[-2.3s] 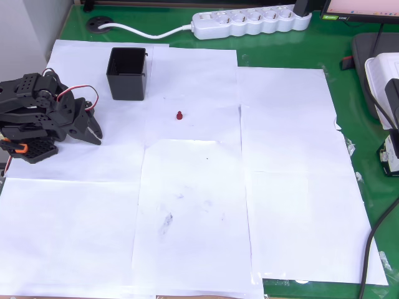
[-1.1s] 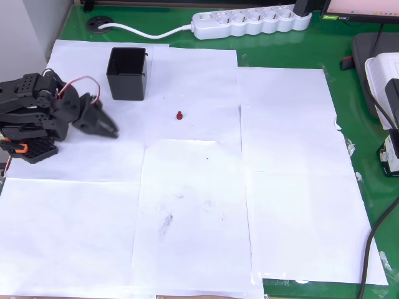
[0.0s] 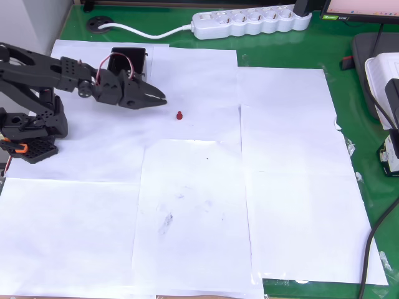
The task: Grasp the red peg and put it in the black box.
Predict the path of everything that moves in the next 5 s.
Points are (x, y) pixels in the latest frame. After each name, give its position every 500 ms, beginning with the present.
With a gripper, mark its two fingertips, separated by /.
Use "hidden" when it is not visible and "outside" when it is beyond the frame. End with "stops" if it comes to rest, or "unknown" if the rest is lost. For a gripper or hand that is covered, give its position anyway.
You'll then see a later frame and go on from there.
black robot gripper: (166, 102)/(165, 97) (161, 117)/(160, 112) (166, 123)/(160, 110) (177, 122)/(166, 101) (182, 121)/(168, 98) (180, 123)/(168, 98) (182, 124)/(171, 99) (184, 123)/(172, 100) stops

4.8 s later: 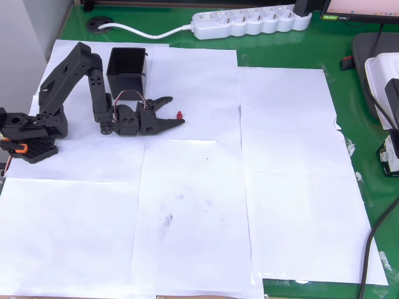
small red peg: (180, 115) (180, 115) (180, 115) (180, 115) (179, 115) (179, 104) (169, 51) (125, 38) hidden hidden hidden
black robot gripper: (185, 121)/(172, 98) (185, 122)/(173, 99) (184, 119)/(174, 98) (184, 118)/(178, 104) (184, 119)/(181, 113) (183, 108)/(180, 101) (171, 57)/(170, 50) (125, 48)/(127, 41) (126, 59)/(127, 52) (124, 65)/(125, 57) (117, 88)/(118, 81)

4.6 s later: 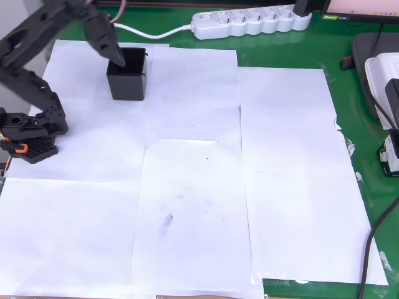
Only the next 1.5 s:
black robot gripper: (123, 66)/(125, 59) (115, 94)/(116, 87) (106, 122)/(107, 115) (101, 138)/(102, 132)

